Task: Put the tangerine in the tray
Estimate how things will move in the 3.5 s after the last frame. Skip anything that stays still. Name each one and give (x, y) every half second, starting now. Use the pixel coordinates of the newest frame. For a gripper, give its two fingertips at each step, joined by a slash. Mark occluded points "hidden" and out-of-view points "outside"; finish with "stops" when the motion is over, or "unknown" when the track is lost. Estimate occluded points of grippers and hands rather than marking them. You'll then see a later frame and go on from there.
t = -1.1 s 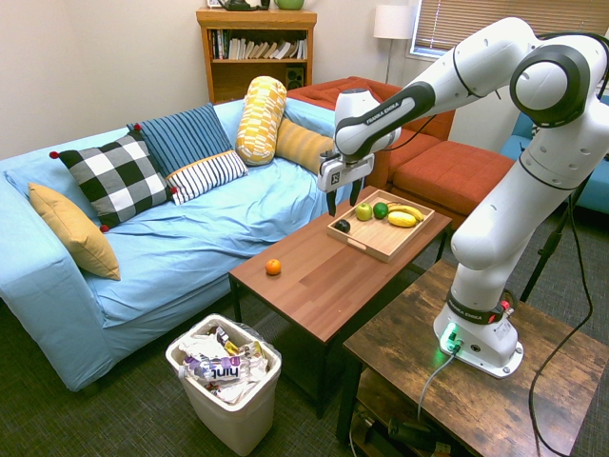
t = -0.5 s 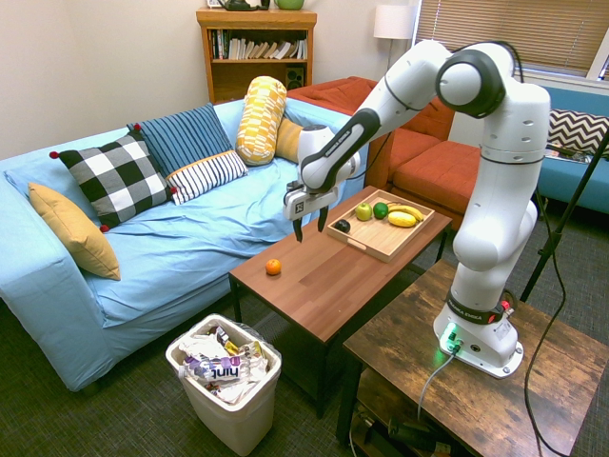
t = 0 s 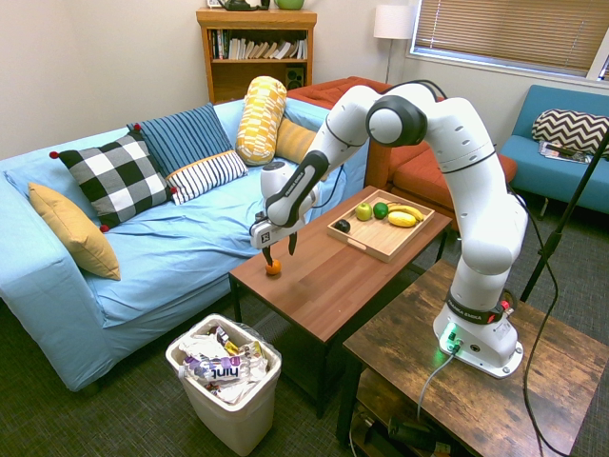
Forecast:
orange tangerine: (273, 268) (273, 268) (274, 263) (285, 243) (329, 214) (354, 209) (365, 220) (376, 231)
robot gripper: (271, 266)/(291, 254) (264, 273)/(284, 263) (266, 268)/(283, 260) (278, 245)/(290, 239) (323, 215)/(335, 211) (347, 209)/(360, 207) (357, 220)/(372, 218) (368, 231)/(384, 229)

